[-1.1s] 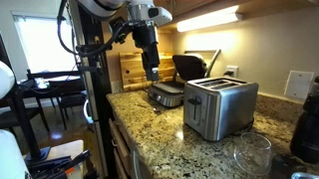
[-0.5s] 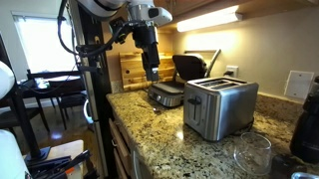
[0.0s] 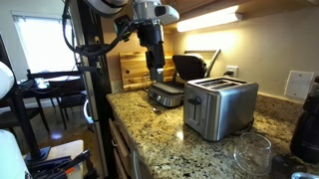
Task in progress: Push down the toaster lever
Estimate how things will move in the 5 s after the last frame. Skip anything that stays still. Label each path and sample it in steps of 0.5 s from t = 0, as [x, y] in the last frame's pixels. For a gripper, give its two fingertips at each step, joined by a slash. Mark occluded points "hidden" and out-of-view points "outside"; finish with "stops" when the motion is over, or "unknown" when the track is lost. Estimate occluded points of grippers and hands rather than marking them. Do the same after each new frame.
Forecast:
black toaster lever: [194, 101] [194, 101] [194, 101] [194, 101] [194, 101] [194, 101] [194, 103] [194, 111] [194, 115] stops
gripper: [160, 81]/[154, 80] [180, 82]/[168, 77] [184, 86]/[170, 79] [182, 87]/[169, 81] [184, 92]/[171, 87] [193, 96]/[186, 93] [194, 101]/[193, 101] [194, 114]/[194, 113] [195, 116]/[194, 116] [194, 108]/[194, 108] [191, 93]/[187, 91]

